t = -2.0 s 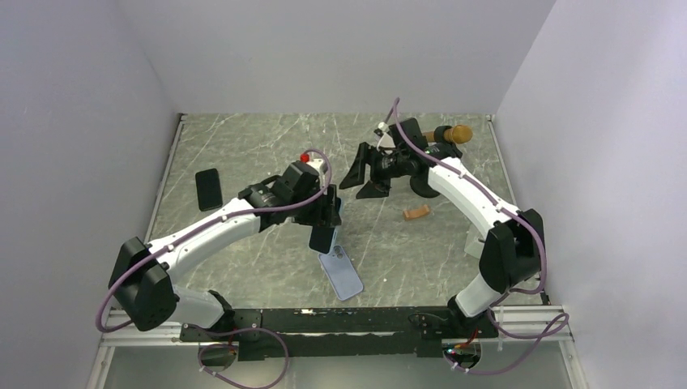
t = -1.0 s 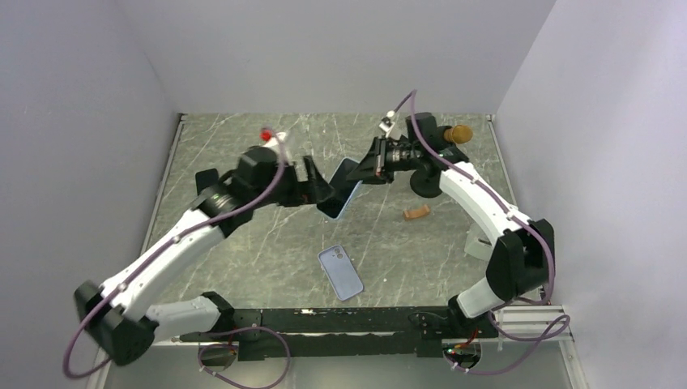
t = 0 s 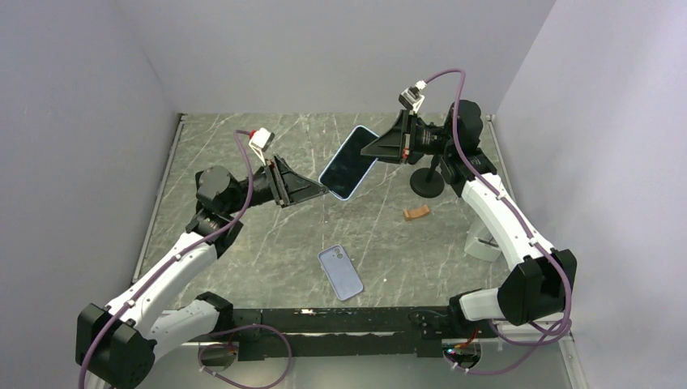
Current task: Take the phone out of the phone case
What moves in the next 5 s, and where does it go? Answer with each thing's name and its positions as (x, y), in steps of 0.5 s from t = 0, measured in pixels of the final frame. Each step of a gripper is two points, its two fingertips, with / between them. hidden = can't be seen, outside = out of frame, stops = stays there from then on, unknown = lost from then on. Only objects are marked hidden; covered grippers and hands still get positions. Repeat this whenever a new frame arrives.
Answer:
light blue phone case: (350, 162) (352, 163) (353, 158) (347, 155) (343, 147) (334, 149) (328, 151) (354, 158) stops
blue-edged phone with black screen: (350, 162) (352, 163) (353, 158) (347, 155) (343, 147) (334, 149) (328, 151) (354, 158) stops
robot's left gripper: (327, 189)/(327, 188) (328, 186)/(328, 186) (328, 185)/(328, 185) (324, 188)/(324, 189) (329, 181)/(329, 180) (332, 178)/(333, 177) (310, 179)/(324, 179) (290, 181)/(311, 179) (328, 189)/(334, 181) (339, 189)/(341, 181) (354, 180)/(354, 178)
robot's right gripper: (362, 151)/(362, 152) (363, 153)/(363, 154) (365, 147)/(364, 148) (357, 143)/(356, 144) (340, 136)/(338, 136) (328, 125)/(328, 127) (321, 128)/(321, 130) (350, 135)/(350, 138) (350, 141)/(351, 143) stops

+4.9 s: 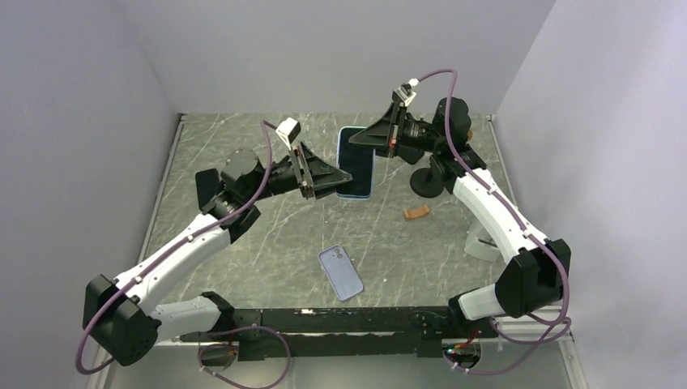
light blue phone case: (355, 162) (349, 156) (328, 134) (327, 132) (336, 131) (366, 104) (358, 190) (359, 206) (361, 222) (366, 249) (368, 264)
blue-edged phone with black screen: (355, 162) (349, 155) (328, 132) (327, 130) (337, 134) (319, 162) (254, 188) (244, 184) (239, 181) (243, 186) (243, 186)
robot's left gripper: (351, 181)/(351, 176) (348, 169)/(348, 168) (330, 145)/(330, 145) (328, 144)/(328, 143) (338, 148)/(338, 148) (323, 176)/(323, 176) (257, 197)/(258, 196) (242, 190)/(243, 190) (239, 192)/(242, 190) (233, 200)/(241, 193) (233, 193)/(248, 182)
robot's right gripper: (349, 140)/(349, 142) (346, 141)/(345, 150) (348, 154)/(346, 163) (348, 157)/(347, 162) (335, 156)/(335, 158) (363, 125)/(365, 126) (365, 216)/(367, 216) (366, 225)/(368, 225) (369, 244)/(371, 244) (376, 269)/(378, 269) (370, 283)/(385, 282)

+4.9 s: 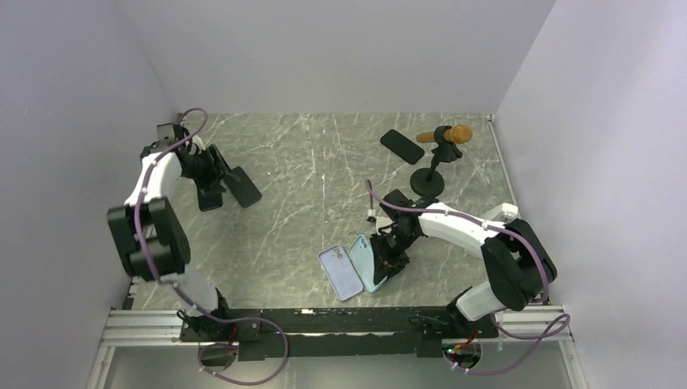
black phone in black case: (401, 146) (401, 146) (401, 146) (400, 145) (397, 142) (383, 146) (361, 153) stops
robot's left gripper: (227, 190)/(239, 180) (270, 225)/(286, 218) (281, 236)/(297, 231) (271, 248)/(290, 245) (268, 248)/(287, 247) (269, 243)/(288, 242) (276, 241)/(294, 239) (271, 236)/(289, 235) (258, 237)/(278, 238) stops
robot's right gripper: (375, 282)/(379, 282) (369, 265)/(397, 261) (373, 170)/(376, 169) (406, 145)/(406, 145) (416, 133)/(416, 133) (408, 139)/(408, 139) (372, 166)/(373, 165) (351, 163)/(375, 174) (344, 147)/(363, 165) (344, 153)/(361, 166) (356, 170)/(367, 178)

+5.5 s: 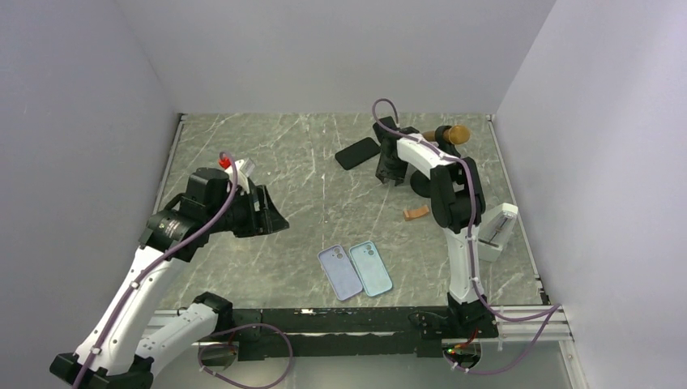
black phone in black case: (357, 154) (357, 154) (367, 159) (377, 163) (380, 163) (380, 163) (377, 164) (372, 170) (359, 175) (316, 191) (310, 190)
robot's left gripper: (268, 227)/(288, 224) (274, 224)/(293, 218) (273, 222)/(291, 215) (284, 214)/(302, 208) (282, 215)/(301, 210) (282, 214)/(301, 209) (283, 213)/(302, 207) (282, 220)/(299, 213) (291, 223)/(310, 213) (304, 214)/(324, 205) (310, 209)/(314, 207)
robot's right gripper: (384, 182)/(395, 185) (339, 132)/(345, 134) (338, 146)/(347, 150) (352, 180)/(379, 179) (371, 163)/(396, 155) (361, 160)/(384, 155) (363, 169)/(386, 163) (366, 168)/(383, 166) (351, 172)/(368, 180) (308, 182)/(321, 196) (301, 180)/(314, 195)

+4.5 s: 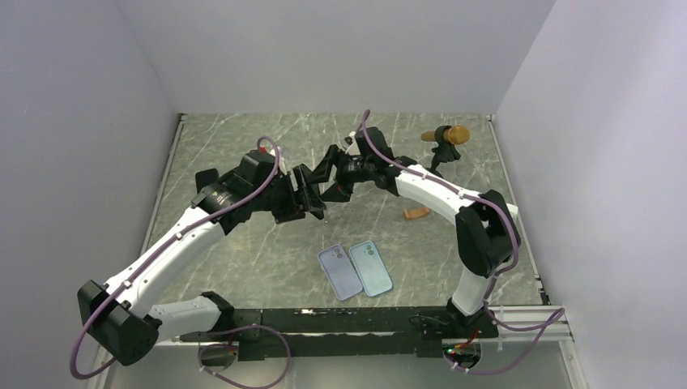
black phone in black case: (312, 192) (310, 189) (313, 180) (325, 171) (331, 165) (340, 156) stops
robot's left gripper: (305, 214)/(324, 206) (310, 209)/(313, 208) (312, 205)/(315, 205) (322, 201)/(323, 201) (329, 196)/(330, 196) (327, 184)/(332, 184) (312, 183)/(318, 182) (328, 183)/(331, 183) (335, 182)/(336, 182) stops
robot's right gripper: (306, 183)/(319, 197) (301, 180)/(314, 194) (303, 174)/(321, 186) (349, 163)/(355, 165) (343, 149)/(343, 153) (342, 141)/(342, 142) (351, 133)/(350, 134) (349, 137)/(348, 138) (342, 136)/(341, 139) stops

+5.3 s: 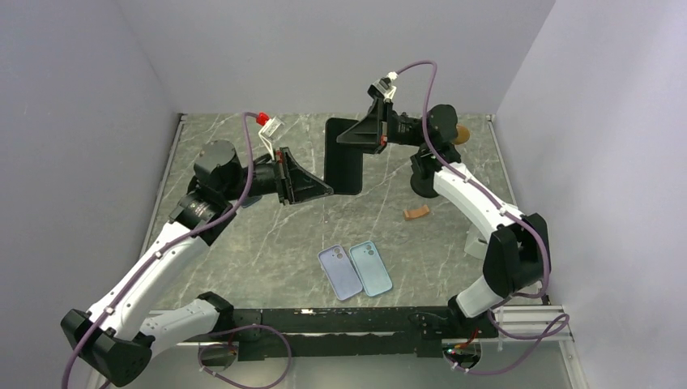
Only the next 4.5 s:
black phone in black case: (343, 157) (341, 165) (337, 168) (333, 164) (328, 156) (322, 147) (327, 156) (341, 157) stops
robot's left gripper: (331, 188)/(332, 189) (330, 200)/(330, 201) (327, 204)/(328, 206) (328, 198)/(329, 198) (332, 191)/(332, 191) (313, 174)/(313, 174) (303, 190)/(317, 187) (306, 194)/(316, 183) (327, 177)/(329, 164) (334, 183)/(335, 169)
robot's right gripper: (337, 139)/(336, 141) (333, 149)/(331, 151) (326, 151)/(325, 154) (318, 144)/(317, 146) (312, 141)/(312, 144) (308, 125)/(307, 128) (312, 135)/(311, 138) (324, 141)/(324, 144) stops

